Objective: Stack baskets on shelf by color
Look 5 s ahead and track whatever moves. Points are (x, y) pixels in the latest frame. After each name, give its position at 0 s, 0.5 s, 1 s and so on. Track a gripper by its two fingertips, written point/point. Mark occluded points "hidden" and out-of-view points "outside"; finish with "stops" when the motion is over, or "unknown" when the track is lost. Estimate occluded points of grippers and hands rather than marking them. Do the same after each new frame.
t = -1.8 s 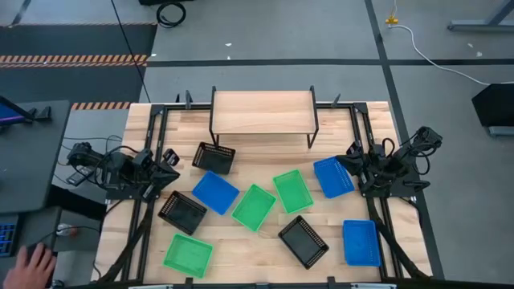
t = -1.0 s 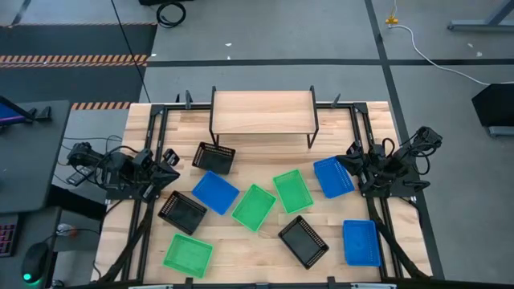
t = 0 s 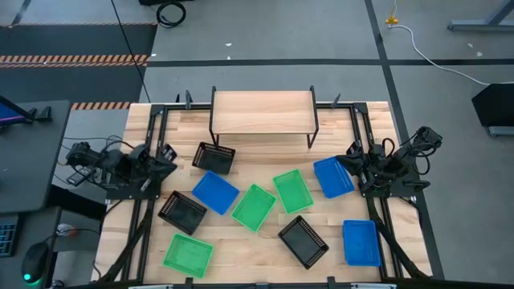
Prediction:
robot's left gripper: (177, 165)/(176, 166) (202, 149)/(203, 151) (229, 150)/(230, 152) (229, 146)/(230, 148) (215, 145)/(219, 150) (218, 144)/(223, 149) (220, 144)/(226, 148) (221, 142)/(227, 146) (221, 144)/(226, 149) (221, 144)/(226, 149) (218, 147)/(223, 154)
robot's right gripper: (336, 157)/(336, 156) (336, 155)/(336, 155) (346, 139)/(346, 139) (356, 107)/(357, 107) (328, 116)/(328, 116) (297, 144)/(297, 144) (300, 148)/(300, 148) (294, 148)/(294, 147) (316, 178)/(317, 177) (331, 185)/(339, 180) (353, 202)/(354, 192)

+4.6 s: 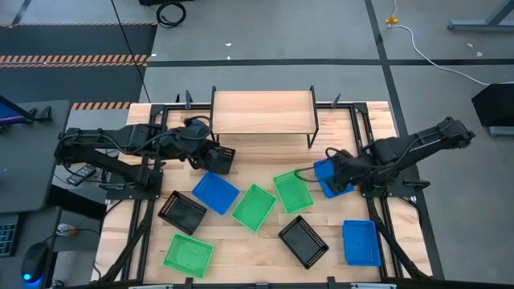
blue plastic basket: (333, 177) (333, 177) (333, 177) (327, 166) (321, 155) (314, 141) (304, 118) (298, 103) stops
robot's left gripper: (221, 144)/(226, 149) (216, 146)/(221, 152) (207, 145)/(214, 149) (208, 149)/(214, 154) (208, 154)/(214, 159) (212, 151)/(217, 157) (217, 155)/(221, 161) stops
robot's right gripper: (332, 187)/(340, 183) (351, 199)/(351, 188) (347, 197)/(346, 186) (338, 203)/(338, 194) (335, 199)/(335, 199) (307, 157)/(307, 157) (293, 124)/(293, 124) (295, 122)/(295, 122) (296, 122)/(297, 119) (300, 125)/(301, 121) (301, 124)/(302, 120)

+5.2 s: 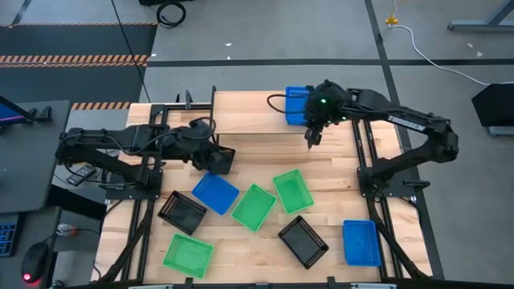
green plastic basket: (254, 207) (254, 207) (254, 207) (254, 207) (254, 207) (253, 204) (259, 187) (266, 138) (267, 108) (269, 108) (263, 100)
robot's left gripper: (228, 149)/(233, 154) (252, 163)/(255, 168) (249, 197)/(248, 208) (248, 217)/(242, 232) (247, 216)/(241, 229) (245, 219)/(244, 222) (254, 206)/(254, 207) (266, 156)/(266, 157) (267, 124)/(267, 125) (268, 127)/(268, 127) (266, 120)/(266, 121)
robot's right gripper: (302, 125)/(304, 120) (311, 161)/(311, 152) (308, 191)/(307, 182) (311, 203)/(312, 195) (311, 205)/(314, 198) (311, 208)/(315, 202) (312, 208)/(315, 201) (314, 184)/(315, 176) (312, 153)/(315, 146) stops

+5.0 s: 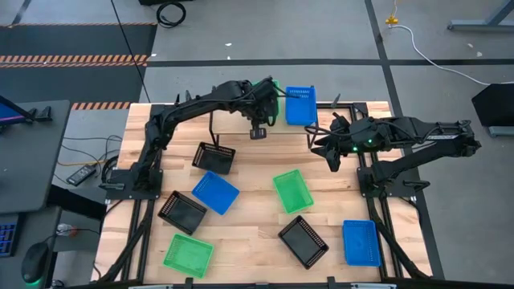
robot's left gripper: (266, 120)/(266, 121) (267, 118)/(267, 124) (260, 122)/(261, 129) (254, 107)/(256, 112) (253, 113)/(254, 118) (228, 144)/(229, 148) (226, 171)/(231, 175) (211, 179)/(221, 184) (229, 158)/(239, 161) (228, 158)/(238, 163) (226, 168)/(234, 172)
robot's right gripper: (311, 150)/(314, 143) (311, 150)/(315, 143) (313, 147)/(316, 140) (319, 143)/(321, 137) (317, 147)/(319, 140) (303, 166)/(304, 159) (301, 167)/(302, 161) (305, 172)/(306, 166) (306, 171)/(308, 165) (309, 169)/(311, 163) (310, 169)/(313, 164)

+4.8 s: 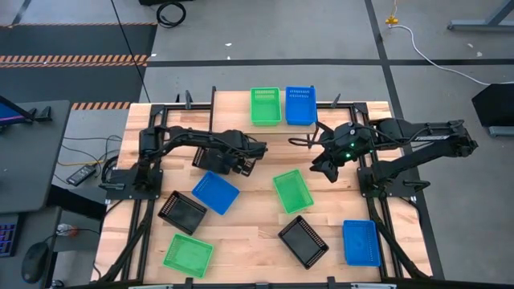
black plastic basket: (214, 158) (214, 160) (205, 163) (200, 145) (212, 107) (227, 106) stops
robot's left gripper: (224, 164)/(233, 169) (229, 172)/(232, 174) (225, 181)/(226, 181) (211, 167)/(211, 168) (215, 130)/(215, 131) (221, 124)/(221, 124) (225, 128)/(225, 129) (223, 130)/(223, 130) (224, 123)/(224, 124) (224, 125)/(224, 127) (222, 122)/(222, 125)
robot's right gripper: (310, 169)/(312, 163) (310, 169)/(313, 163) (311, 170)/(313, 163) (313, 164)/(315, 158) (310, 156)/(313, 150) stops

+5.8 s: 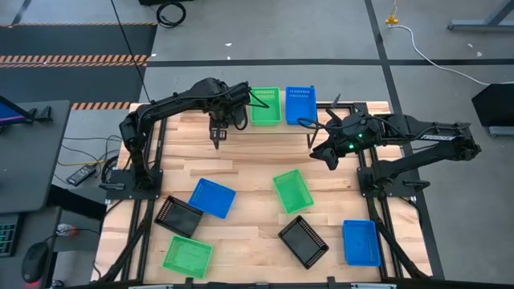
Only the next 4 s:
green plastic basket: (293, 191) (293, 191) (293, 191) (293, 191) (293, 191) (293, 191) (292, 185) (284, 149) (271, 102)
robot's left gripper: (223, 118)/(223, 123) (226, 119)/(226, 124) (233, 124)/(234, 131) (243, 160)/(247, 167) (224, 186)/(230, 192) (222, 199)/(228, 204) (225, 205)/(231, 210) (221, 205)/(227, 210) (220, 208)/(226, 213)
robot's right gripper: (310, 155)/(313, 151) (310, 155)/(313, 151) (311, 170)/(312, 164) (311, 201)/(310, 193) (305, 216)/(302, 208) (309, 213)/(306, 203) (307, 205)/(307, 205) (289, 173)/(289, 173) (278, 123)/(278, 122)

